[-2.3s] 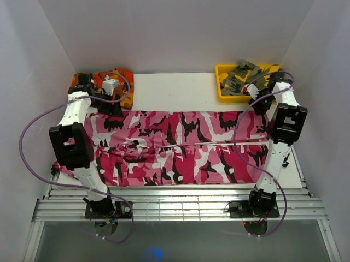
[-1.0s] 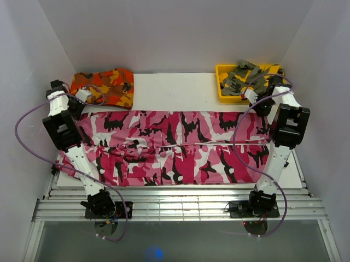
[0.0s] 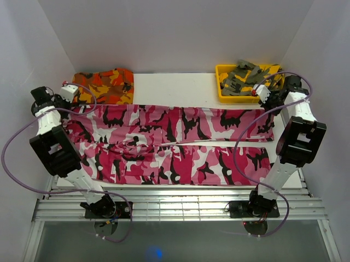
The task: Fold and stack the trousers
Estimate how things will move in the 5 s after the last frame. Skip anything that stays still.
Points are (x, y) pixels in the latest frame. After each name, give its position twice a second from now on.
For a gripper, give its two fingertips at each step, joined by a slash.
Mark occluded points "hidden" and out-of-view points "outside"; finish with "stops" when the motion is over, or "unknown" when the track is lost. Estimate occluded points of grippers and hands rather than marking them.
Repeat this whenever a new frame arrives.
pink camouflage trousers: (168, 145) (165, 147) (169, 159) (168, 161) (170, 164) (170, 164) (170, 164) (173, 159) (177, 140) (180, 126) (180, 126)
robot's left gripper: (68, 111)/(68, 111) (55, 115)/(55, 115) (52, 161)/(52, 161) (52, 169)/(52, 169) (44, 172)/(54, 174) (55, 149)/(66, 155) (62, 155)/(72, 161) (78, 160)/(87, 163) (95, 134)/(104, 134) (95, 119)/(103, 122) (93, 124)/(99, 128)
robot's right gripper: (267, 112)/(267, 112) (271, 108)/(271, 108) (275, 145)/(275, 145) (280, 151)/(280, 151) (272, 182)/(276, 173) (281, 154)/(288, 142) (254, 176)/(256, 170) (255, 173)/(259, 170) (263, 144)/(268, 142) (268, 123)/(272, 118) (260, 131)/(262, 127)

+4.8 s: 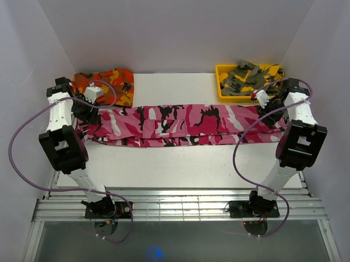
pink camouflage trousers: (180, 126) (180, 126) (180, 126) (180, 126) (180, 126) (179, 125) (175, 127) (171, 129) stops
robot's left gripper: (90, 119)/(97, 124) (94, 125)/(100, 129) (94, 127)/(100, 131) (91, 132)/(97, 135) (92, 135)/(95, 142) (90, 128)/(90, 128) (84, 127)/(84, 127) (79, 136)/(79, 136) (78, 137)/(82, 140) (78, 138)/(82, 141) (75, 132)/(87, 140)
robot's right gripper: (265, 124)/(268, 120) (258, 130)/(259, 127) (256, 135)/(257, 131) (257, 132)/(257, 132) (259, 121)/(259, 121) (262, 115)/(262, 115) (260, 127)/(260, 127) (269, 143)/(272, 132) (275, 141)/(278, 131) (274, 138)/(274, 138) (276, 124)/(281, 120)

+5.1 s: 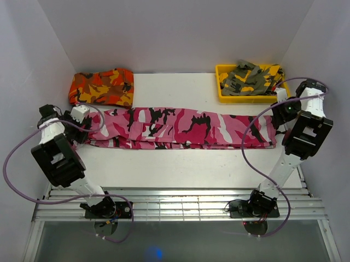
robot's left gripper: (75, 130)/(88, 138) (72, 117)/(87, 124) (73, 117)/(88, 124) (72, 122)/(87, 126) (113, 124)/(118, 137) (129, 133)/(129, 142) (128, 132)/(128, 132) (129, 151)/(130, 155) (88, 122)/(95, 125) (69, 155)/(76, 151) (79, 147)/(84, 144)
robot's right gripper: (273, 126)/(279, 124) (263, 136)/(271, 137) (274, 132)/(285, 134) (271, 138)/(271, 138) (274, 136)/(274, 136) (274, 136)/(274, 136) (274, 136)/(274, 136) (275, 136)/(275, 136) (275, 136)/(275, 136) (278, 138)/(278, 138) (283, 140)/(283, 140)

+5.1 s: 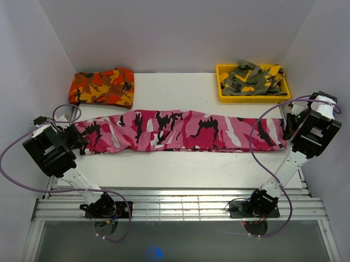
pink camouflage trousers: (177, 132) (177, 132) (175, 131) (176, 131) (175, 131) (163, 130) (165, 130) (177, 131) stops
robot's left gripper: (82, 146)/(87, 143) (76, 133)/(76, 133) (73, 123)/(73, 123) (72, 132)/(80, 130) (88, 120)/(95, 120) (92, 131)/(99, 131) (94, 130)/(102, 130) (95, 129)/(103, 130) (96, 130)/(103, 131) (96, 132)/(103, 132) (93, 133)/(101, 133)
robot's right gripper: (284, 140)/(284, 140) (284, 140)/(284, 140) (284, 140)/(284, 140) (285, 140)/(285, 140) (278, 132)/(278, 132) (237, 101)/(237, 101) (247, 114)/(247, 114) (268, 113)/(280, 109) (218, 119)/(224, 115) (225, 120)/(225, 120) (272, 126)/(290, 124)

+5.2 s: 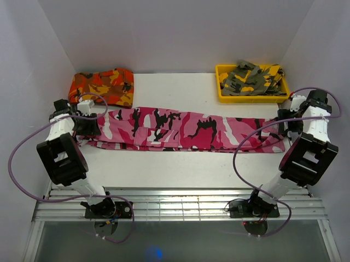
pink camouflage trousers: (177, 131) (177, 131) (177, 131) (177, 131) (176, 131) (169, 130) (154, 129) (145, 130) stops
robot's left gripper: (93, 133)/(101, 133) (93, 132)/(101, 132) (92, 130)/(100, 131) (93, 130)/(101, 130) (93, 130)/(101, 130) (93, 130)/(101, 130) (94, 132)/(102, 132) (93, 134)/(105, 134) (94, 132)/(107, 132) (127, 109)/(137, 113) (155, 127)/(162, 127)
robot's right gripper: (279, 133)/(297, 133) (273, 132)/(287, 134) (278, 141)/(294, 142) (271, 139)/(283, 142) (274, 139)/(274, 139) (253, 119)/(253, 119) (201, 115)/(201, 115) (163, 119)/(163, 119) (156, 125)/(163, 122) (211, 110)/(219, 110) (208, 129)/(216, 133)

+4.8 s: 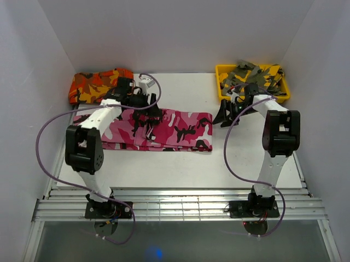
pink camouflage trousers: (145, 130) (147, 130) (160, 131) (190, 132) (201, 132) (195, 130) (187, 129) (181, 130) (176, 133) (173, 134) (173, 134)
robot's left gripper: (154, 112)/(161, 115) (153, 132)/(160, 131) (149, 133)/(157, 133) (156, 114)/(163, 115) (137, 128)/(146, 128) (138, 141)/(148, 140) (142, 143)/(149, 141) (146, 144)/(148, 143) (135, 142)/(142, 138) (116, 125)/(123, 123) (151, 130)/(155, 128)
robot's right gripper: (212, 123)/(220, 126) (208, 138)/(210, 139) (229, 133)/(229, 133) (252, 132)/(252, 132) (263, 109)/(263, 109) (219, 103)/(219, 103) (181, 108)/(181, 108) (160, 115)/(160, 115) (144, 132)/(144, 132) (142, 128)/(147, 127) (190, 124)/(193, 125)

